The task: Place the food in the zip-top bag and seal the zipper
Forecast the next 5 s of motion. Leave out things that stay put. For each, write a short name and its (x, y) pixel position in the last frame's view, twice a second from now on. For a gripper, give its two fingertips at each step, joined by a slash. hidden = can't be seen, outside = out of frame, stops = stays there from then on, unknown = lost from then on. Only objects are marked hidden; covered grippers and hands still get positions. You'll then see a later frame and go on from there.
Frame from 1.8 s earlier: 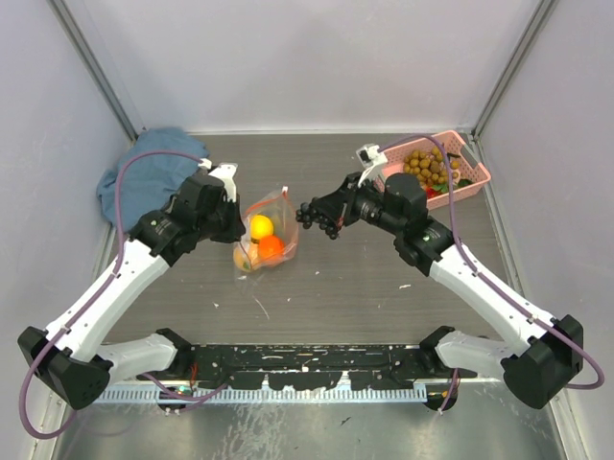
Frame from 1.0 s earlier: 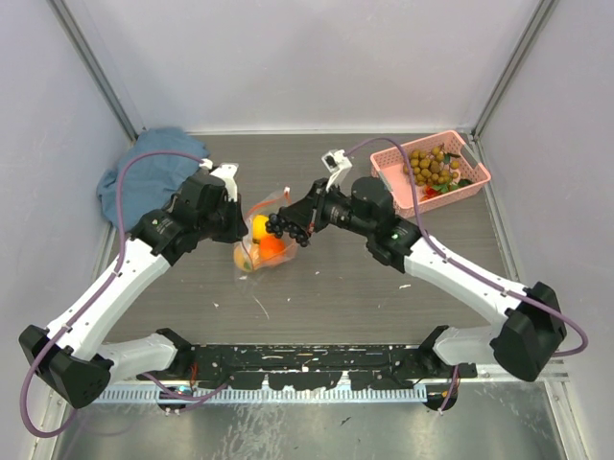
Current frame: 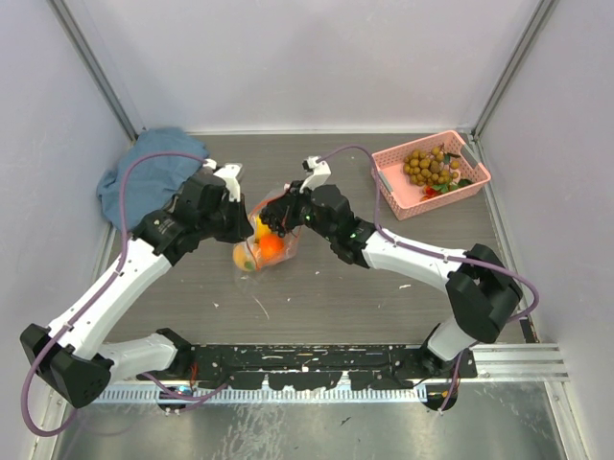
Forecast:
clear zip-top bag: (266, 235) (265, 234) (264, 235) (264, 236) (264, 238) (264, 239) (264, 239) (270, 235) (278, 228) stops
black grape bunch: (273, 218) (272, 212) (272, 215) (272, 219) (276, 229) (277, 232) (277, 235) (284, 232) (293, 228) stops
orange: (271, 246) (270, 246) (269, 247) (268, 247) (268, 248) (266, 249) (263, 250) (273, 248) (286, 245) stops
yellow lemon: (263, 226) (261, 226) (260, 227) (260, 228) (260, 227) (257, 228) (255, 228) (268, 225) (286, 220) stops
yellow-orange peach: (247, 256) (247, 256) (245, 256) (244, 257) (244, 257) (242, 257) (239, 258) (251, 251) (267, 242) stops
robot's left gripper: (251, 230)/(252, 230) (252, 231)/(253, 231) (254, 231)/(255, 231) (254, 231)/(256, 231) (254, 231)/(255, 231) (253, 231)/(254, 231) (252, 232)/(253, 232) (248, 231)/(250, 231) (250, 206)/(251, 206) (236, 219)/(257, 220) (238, 248)/(257, 246)
robot's right gripper: (270, 204)/(271, 204) (270, 197)/(270, 197) (266, 210)/(266, 210) (263, 205)/(264, 204) (267, 218)/(273, 215) (274, 219)/(286, 212) (299, 219)/(313, 211) (297, 223)/(298, 223) (300, 208)/(301, 208) (304, 210)/(304, 210) (299, 207)/(300, 207)

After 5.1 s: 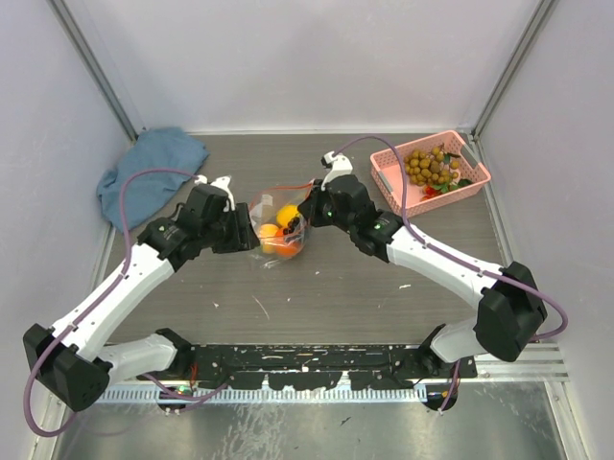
clear zip-top bag: (280, 224) (279, 225) (277, 225) (271, 225) (264, 224) (263, 226) (266, 229) (275, 229) (285, 225) (284, 223) (279, 221)
black grape bunch: (293, 226) (292, 227) (291, 227) (286, 233) (281, 239) (280, 241) (281, 243) (287, 242) (293, 238) (291, 238) (283, 238)
orange: (288, 242) (286, 242) (283, 242) (271, 242) (260, 241) (258, 241) (260, 244) (269, 244) (278, 239) (277, 237) (270, 234)
yellow lemon: (289, 217) (287, 216) (285, 216) (282, 219) (279, 222) (279, 224) (278, 224) (282, 220) (290, 214) stops
yellow-orange peach: (270, 238) (267, 237) (265, 237) (257, 231) (248, 226) (248, 225) (249, 227) (256, 228) (267, 222) (266, 220) (261, 217)
robot's left gripper: (240, 244)/(258, 241) (240, 239)/(257, 235) (245, 236)/(254, 233) (245, 215)/(246, 214) (244, 214)/(246, 215) (242, 215)/(243, 216) (242, 220)/(243, 220) (224, 223)/(249, 225) (247, 251)/(270, 246) (256, 241)/(273, 235) (251, 232)/(252, 231)
robot's right gripper: (300, 208)/(300, 208) (298, 210)/(299, 210) (298, 211)/(298, 211) (303, 213)/(305, 213) (305, 216)/(315, 212) (286, 218)/(302, 205) (290, 213)/(294, 210) (296, 205)/(297, 205) (299, 200)/(300, 199) (296, 202)/(297, 202) (296, 204)/(296, 204)

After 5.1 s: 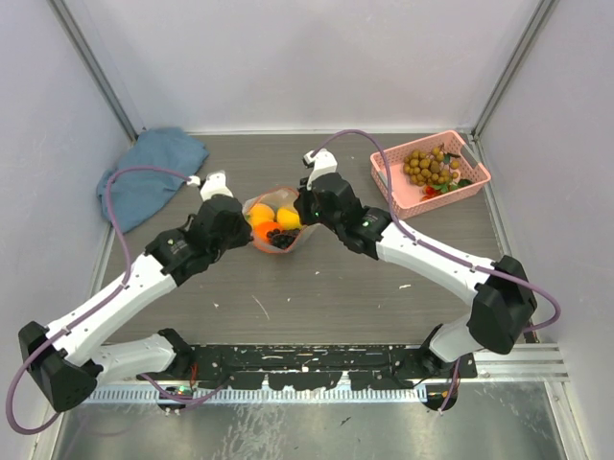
clear zip-top bag: (278, 220) (265, 224) (264, 230) (262, 235) stops
black grape bunch: (282, 238) (265, 239) (262, 245) (259, 250) stops
red cherry tomato sprig: (435, 191) (435, 191) (435, 191) (435, 191) hidden (435, 191) (435, 191) (435, 191) (438, 184) (427, 179) (371, 192)
orange: (269, 234) (247, 235) stops
yellow lemon: (289, 218) (274, 227) (274, 232) (275, 237) stops
robot's left gripper: (247, 226)/(249, 226) (237, 206)/(238, 206) (238, 217)/(240, 217) (231, 222)/(232, 222) stops
robot's right gripper: (296, 204)/(297, 204) (292, 210)/(294, 210) (282, 210)/(293, 205) (324, 185)/(340, 180) (394, 167)/(416, 168) (430, 166)/(449, 170) (446, 182)/(456, 185) (449, 183)/(450, 184) (456, 168)/(457, 168) (437, 164)/(438, 165) (378, 174)/(380, 174)

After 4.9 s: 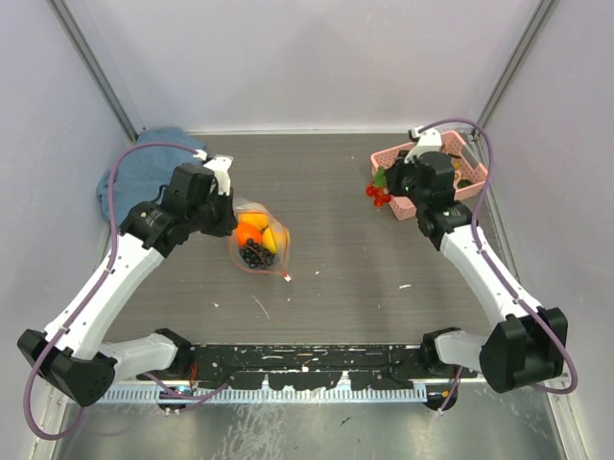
clear zip-top bag: (259, 238) (259, 238) (259, 238) (260, 239) (264, 239) (268, 240) (269, 243) stops
black grape bunch: (256, 254) (256, 255) (255, 255) (256, 256) (260, 256) (266, 256) (270, 258) (275, 259) (276, 261) (273, 263) (271, 264)
red cherry tomato sprig: (380, 189) (331, 204) (297, 220) (274, 235) (265, 239) (264, 238) (266, 240) (268, 242) (268, 242) (267, 239) (266, 236)
orange: (248, 236) (248, 237) (248, 236) (249, 235) (251, 237) (250, 242) (250, 247) (251, 253) (252, 255) (254, 251) (255, 248)
yellow lemon: (275, 240) (275, 240) (274, 240) (273, 241) (276, 242) (279, 245) (282, 248) stops
yellow-orange peach: (254, 218) (253, 218) (253, 218) (252, 218) (254, 219) (255, 220) hidden hidden hidden hidden (257, 231)
robot's left gripper: (235, 223)/(236, 223) (235, 223)/(236, 223) (234, 223)/(236, 223) (234, 223)/(236, 223) (240, 224)/(241, 224) (252, 224)/(253, 224) (269, 230)/(270, 231) (262, 231)/(263, 232) (254, 233)/(255, 233) (249, 232)/(250, 232) (248, 232)/(249, 232)
robot's right gripper: (387, 172)/(389, 172) (333, 190)/(334, 189) (294, 208)/(295, 207) (273, 225)/(274, 223) (260, 230)/(261, 228) (267, 227)/(268, 226) (271, 221)/(272, 219) (258, 230)/(259, 229) (250, 233)/(257, 223) (262, 240)/(270, 225) (286, 235)/(297, 222)

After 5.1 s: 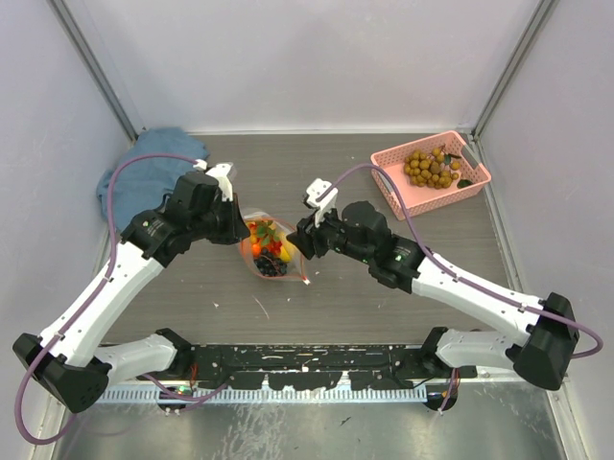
black grape bunch: (271, 264) (279, 261) (287, 259) (280, 259) (274, 260) (265, 258) (261, 258) stops
red cherry tomato sprig: (266, 236) (276, 236) (287, 236) (281, 235) (276, 234) (274, 239) (273, 242) stops
orange: (255, 248) (262, 245) (269, 242) (261, 243) (253, 245) stops
yellow lemon: (284, 250) (297, 248) (310, 246) (299, 248) (287, 250) stops
yellow-orange peach: (257, 231) (268, 228) (279, 224) (268, 227) (258, 230) (260, 227) stops
robot's left gripper: (248, 232)/(249, 232) (245, 230)/(246, 230) (240, 223)/(241, 223) (241, 226)/(242, 226) (236, 221)/(237, 222) (234, 221)/(235, 221) (233, 224)/(235, 225) stops
robot's right gripper: (287, 237)/(299, 225) (296, 244)/(297, 243) (299, 218)/(300, 217) (305, 216)/(306, 215) (298, 214)/(303, 210) (287, 218)/(301, 207) (317, 191)/(337, 180) (386, 161)/(408, 162) (431, 150)/(452, 158) (448, 140)/(464, 148) (436, 154)/(450, 161)

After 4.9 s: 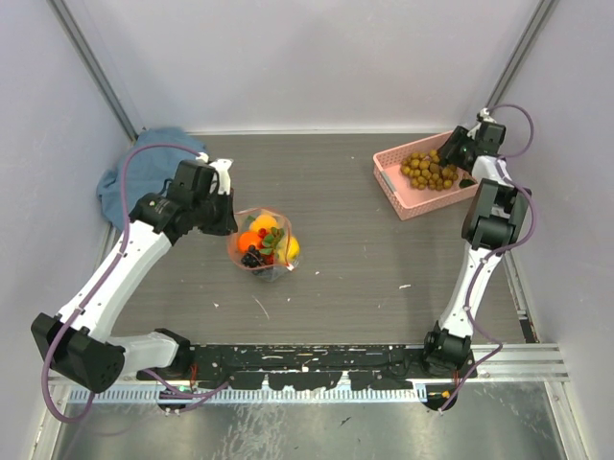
brown longan bunch: (429, 170) (422, 173) (416, 178) (416, 178) (417, 178) (420, 174) (425, 169) (430, 163) (414, 156) (367, 167) (337, 185)
robot's right gripper: (437, 153)/(451, 160) (428, 157)/(441, 164) (427, 162)/(437, 169) (435, 156)/(446, 164) (424, 164)/(434, 173) (421, 168)/(424, 172) (429, 150)/(433, 153) (437, 143)/(442, 146) (421, 129)/(427, 130) (368, 142)/(374, 140) (330, 167)/(336, 164)

